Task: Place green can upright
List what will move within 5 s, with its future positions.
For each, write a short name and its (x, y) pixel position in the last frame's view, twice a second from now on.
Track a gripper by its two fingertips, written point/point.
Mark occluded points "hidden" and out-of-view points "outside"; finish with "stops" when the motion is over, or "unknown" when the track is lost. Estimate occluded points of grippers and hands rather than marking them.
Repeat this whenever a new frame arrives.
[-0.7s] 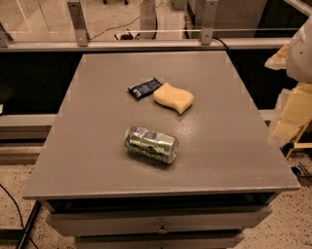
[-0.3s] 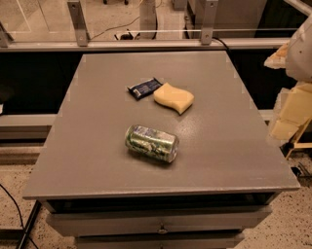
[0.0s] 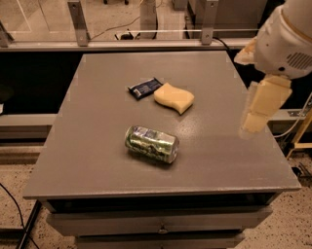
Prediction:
robot gripper with yellow fingers: (245, 136)/(235, 60) (176, 140)/(176, 66) (144, 152)/(147, 78) (129, 169)/(132, 92) (120, 181)/(128, 107) (116, 183)/(134, 114) (118, 174)/(140, 108) (123, 172)/(142, 106) (134, 177)/(146, 109) (140, 184)/(146, 116) (141, 174)/(145, 126)

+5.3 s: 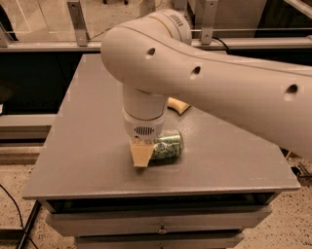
green soda can: (157, 146) (164, 132) (169, 122) (174, 116) (176, 112) (177, 112) (177, 112) (180, 106) (185, 100) (190, 110) (195, 125)
robot gripper with yellow fingers: (141, 164)/(143, 135) (145, 146)/(149, 120) (149, 134)/(155, 109) (153, 125)/(159, 100) (156, 118)/(163, 94) (157, 115)/(166, 92) (158, 115)/(168, 92) (162, 105)/(173, 86) (170, 95)/(181, 81) (176, 103)/(188, 89) (181, 117)/(194, 103)

